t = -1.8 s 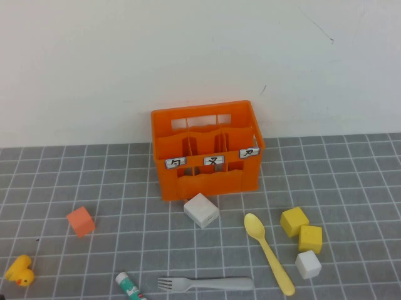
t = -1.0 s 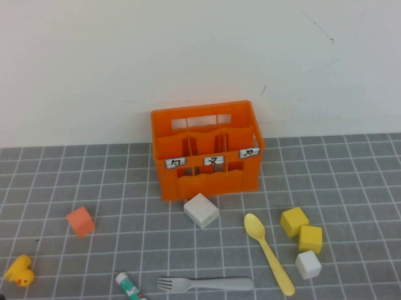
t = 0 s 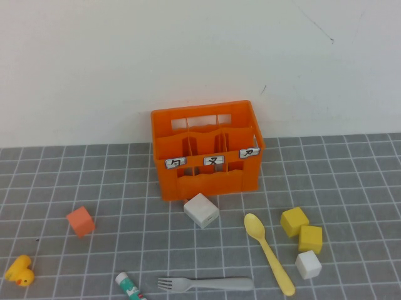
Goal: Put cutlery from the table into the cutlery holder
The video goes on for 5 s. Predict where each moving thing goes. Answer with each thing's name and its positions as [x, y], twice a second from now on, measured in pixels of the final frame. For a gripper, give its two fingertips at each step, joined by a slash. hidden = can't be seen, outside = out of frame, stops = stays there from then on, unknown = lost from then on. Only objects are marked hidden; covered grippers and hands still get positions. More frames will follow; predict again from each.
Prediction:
yellow plastic spoon: [268, 253] [268, 253] [268, 253] [268, 253] [268, 253] [268, 253] [268, 253] [266, 250] [263, 237] [250, 167] [231, 58]
white cube: [308, 264] [308, 264] [308, 264] [308, 264] [308, 264] [308, 264] [308, 264] [310, 264] [316, 260] stops
left gripper: outside outside outside outside [1, 254]/[14, 280] [6, 253]/[20, 284] [6, 252]/[20, 283] [6, 247]/[20, 279] stops
right gripper: outside outside outside outside [361, 260]/[340, 229] [281, 258]/[278, 240] [258, 256]/[278, 252] [258, 261]/[271, 254] [254, 253]/[264, 242] [237, 192]/[248, 170] [212, 96]/[224, 58]

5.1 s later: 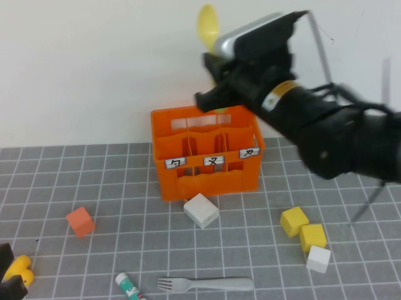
yellow plastic spoon: [214, 58] [171, 106] [167, 145] [165, 151] stops
grey plastic fork: [205, 284] [205, 284] [205, 284] [205, 284] [205, 284] [205, 284] [205, 284] [205, 284] [205, 284] [205, 284] [165, 217]
right gripper: [197, 100]/[206, 58] [166, 143]/[163, 101] [165, 166]/[148, 122] [180, 169]/[139, 115] [215, 171]/[179, 126] [277, 128]/[264, 92] [249, 235]/[229, 217] [229, 299]/[208, 291] [222, 299]/[206, 290] [217, 298]/[204, 287] [191, 259]/[174, 222]

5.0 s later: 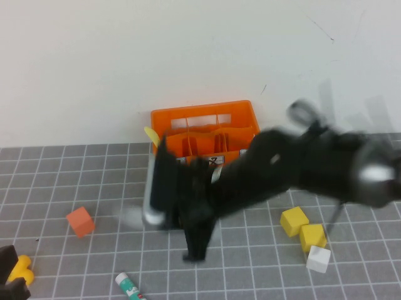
grey plastic fork: [165, 217] [228, 26] [211, 74] [196, 99] [192, 121] [196, 143] [199, 164] stops
left gripper: [13, 247]/[24, 279] [13, 247]/[24, 278] [14, 246]/[24, 277] [14, 246]/[24, 277] [14, 247]/[24, 272] [14, 249]/[24, 264] [13, 251]/[23, 256] [14, 257]/[24, 262] [29, 275]/[39, 280] outside outside
right gripper: [191, 259]/[174, 222] [197, 58]/[222, 22] [180, 109]/[219, 84] [170, 136]/[210, 108] [210, 144]/[241, 118] [283, 139]/[299, 119] [356, 134]/[356, 121] outside outside outside outside

